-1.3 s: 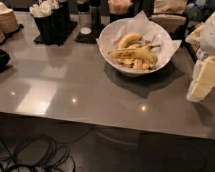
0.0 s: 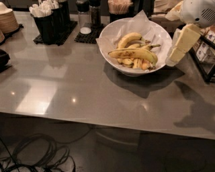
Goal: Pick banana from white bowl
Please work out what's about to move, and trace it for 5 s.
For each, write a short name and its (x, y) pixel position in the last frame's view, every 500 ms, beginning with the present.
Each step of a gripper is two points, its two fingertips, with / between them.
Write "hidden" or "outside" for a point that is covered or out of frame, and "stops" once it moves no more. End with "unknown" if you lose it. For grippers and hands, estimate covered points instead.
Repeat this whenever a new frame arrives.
robot gripper: (169, 64)/(167, 17) (164, 63)/(162, 20) (158, 63)/(158, 24) (153, 62)/(154, 28) (149, 59)/(149, 34) (146, 60)/(146, 37) (144, 61)/(144, 38) (142, 59)/(142, 44) (143, 62)/(143, 44) (145, 67)/(144, 41) (145, 69)/(145, 43)

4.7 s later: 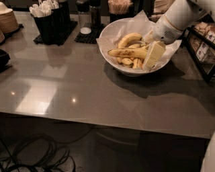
long brown-spotted banana: (134, 54) (134, 54) (134, 54) (134, 54) (134, 54) (134, 53) (134, 50) (135, 50) (139, 51) (153, 43) (165, 39)
robot gripper: (145, 69)/(145, 40) (145, 69)/(145, 44) (145, 69)/(145, 48) (145, 69)/(145, 50) (145, 68)/(145, 50) (145, 64)/(145, 47) (144, 52)/(144, 40) (145, 53)/(145, 41) (150, 52)/(150, 40) (166, 46)/(165, 34) (181, 44)/(180, 31)

